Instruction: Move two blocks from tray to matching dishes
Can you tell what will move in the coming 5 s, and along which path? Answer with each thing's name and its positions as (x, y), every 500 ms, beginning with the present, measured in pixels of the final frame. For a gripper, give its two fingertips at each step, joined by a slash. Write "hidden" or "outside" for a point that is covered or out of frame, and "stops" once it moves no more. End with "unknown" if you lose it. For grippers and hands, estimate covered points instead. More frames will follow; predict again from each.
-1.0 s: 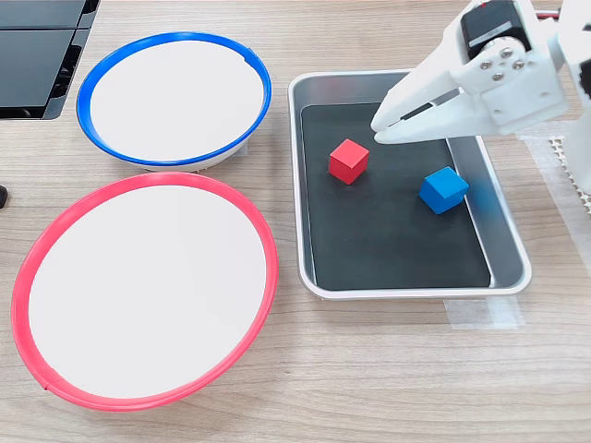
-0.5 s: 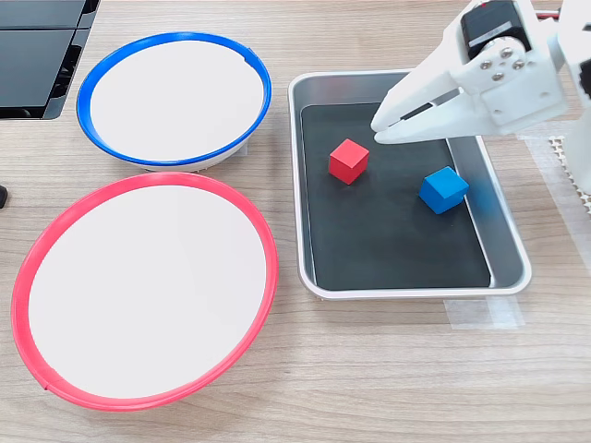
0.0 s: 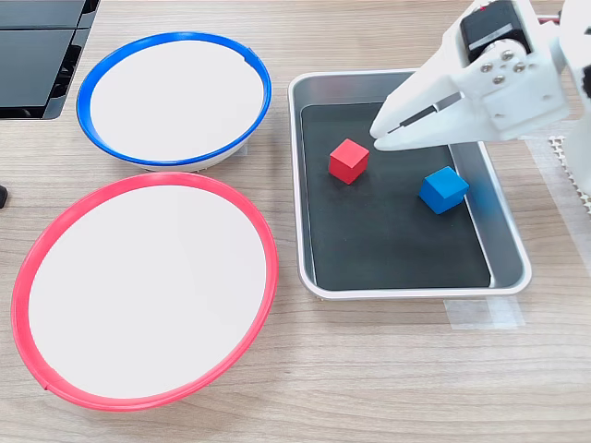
red cube: (348, 162) (348, 162) (348, 162) (289, 173) (168, 226) (129, 284) (139, 280) stops
blue cube: (443, 190) (443, 190) (443, 190) (443, 190) (443, 190) (443, 190) (443, 190) (443, 190) (445, 195) (269, 82) (162, 119)
white robot gripper: (372, 135)/(376, 146) (357, 110)/(386, 136) (327, 142)/(371, 170) (263, 172)/(303, 193) (136, 220)/(223, 227) (239, 223)/(326, 205) (448, 162)/(467, 143) (433, 195)/(460, 167) (428, 209)/(456, 185) (250, 79)/(289, 90) (148, 37)/(216, 65)

